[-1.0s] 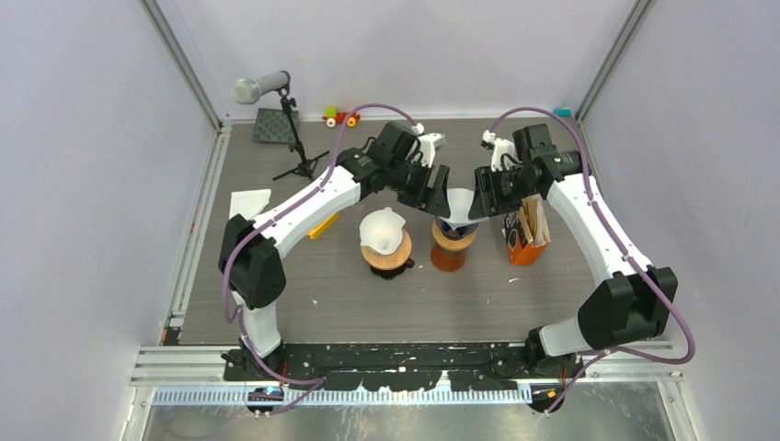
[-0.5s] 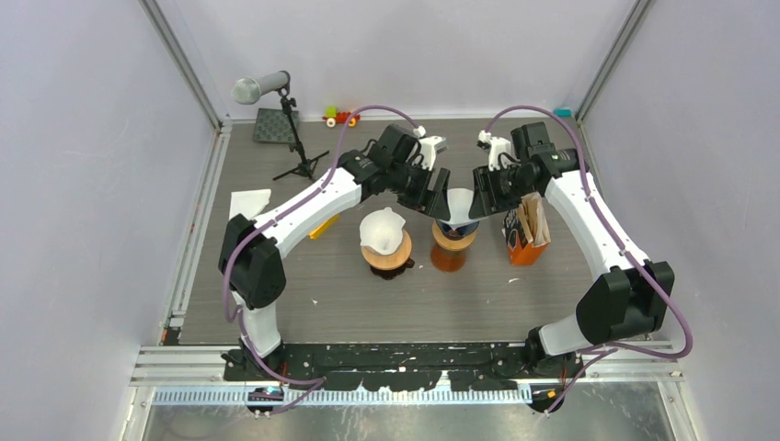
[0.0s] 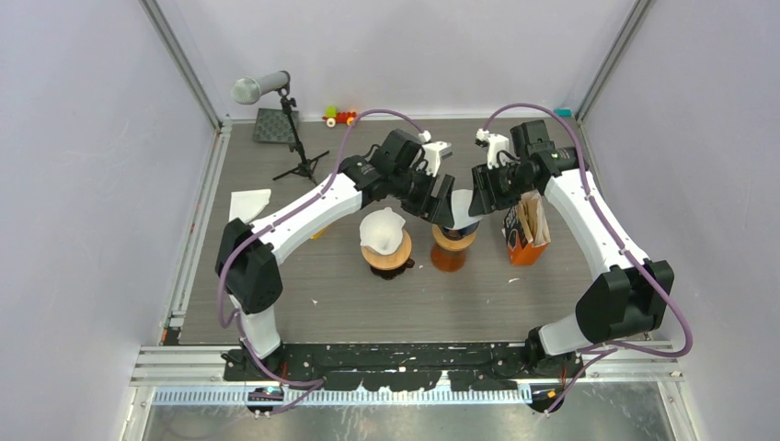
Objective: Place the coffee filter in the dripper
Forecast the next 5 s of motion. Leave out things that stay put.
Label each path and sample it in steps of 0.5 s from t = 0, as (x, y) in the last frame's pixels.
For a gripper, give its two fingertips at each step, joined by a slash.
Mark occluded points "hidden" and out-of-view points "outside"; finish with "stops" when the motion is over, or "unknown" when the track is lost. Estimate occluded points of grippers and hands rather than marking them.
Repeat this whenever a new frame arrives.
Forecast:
robot's left gripper: (433, 214)/(453, 223) (431, 213)/(452, 222) (429, 199)/(453, 209) (426, 198)/(448, 207) (430, 207)/(448, 213) (433, 209)/(448, 214) (434, 213)/(446, 216) stops

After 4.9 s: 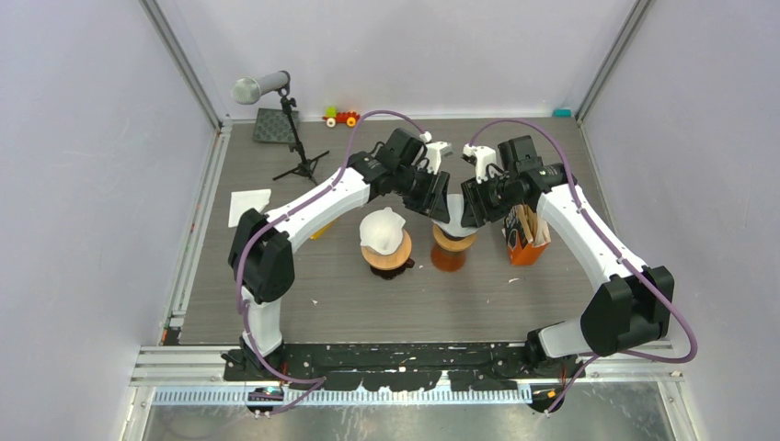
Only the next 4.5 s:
robot's left gripper: (437, 215)/(448, 219) (435, 208)/(450, 214) (434, 205)/(452, 212) (432, 199)/(451, 208) (394, 159)/(421, 178) (326, 167)/(360, 183) (293, 172)/(329, 181) stops
robot's right gripper: (464, 224)/(476, 218) (466, 222)/(478, 216) (464, 217)/(478, 211) (466, 212)/(481, 205) (472, 178)/(496, 169) (487, 149)/(519, 144) (494, 151)/(528, 149) (505, 161)/(541, 158) stops

